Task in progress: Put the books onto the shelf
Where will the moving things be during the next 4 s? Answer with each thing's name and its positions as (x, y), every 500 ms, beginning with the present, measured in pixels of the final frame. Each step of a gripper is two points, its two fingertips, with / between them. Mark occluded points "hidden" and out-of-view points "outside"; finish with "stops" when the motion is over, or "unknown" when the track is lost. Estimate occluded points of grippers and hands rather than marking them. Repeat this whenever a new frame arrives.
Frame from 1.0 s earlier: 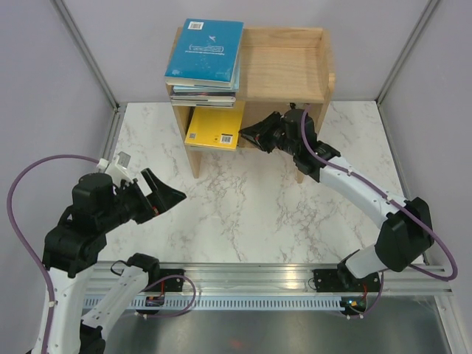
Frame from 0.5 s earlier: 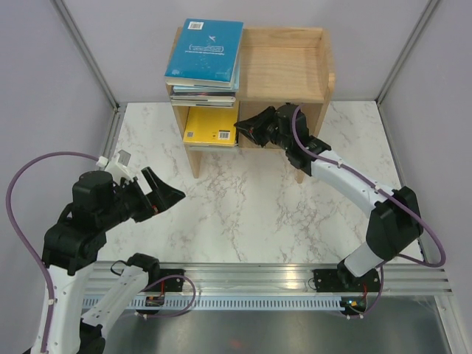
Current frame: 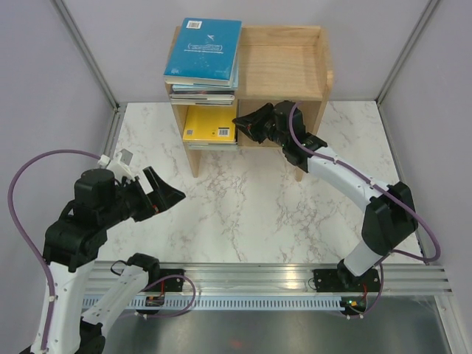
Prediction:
robot's left gripper: (163, 203)/(183, 193) (157, 198)/(180, 189) (153, 187)/(178, 179) (154, 196)/(177, 191) (150, 179)/(173, 175) (156, 173)/(179, 173) (156, 169)/(178, 169) stops
robot's right gripper: (235, 121)/(237, 123) (239, 127)/(249, 142) (274, 182)/(286, 190) (290, 189)/(307, 192) (300, 192)/(320, 195) (307, 187)/(332, 191) (314, 189)/(340, 188) (325, 171)/(348, 174) (320, 169)/(343, 170)

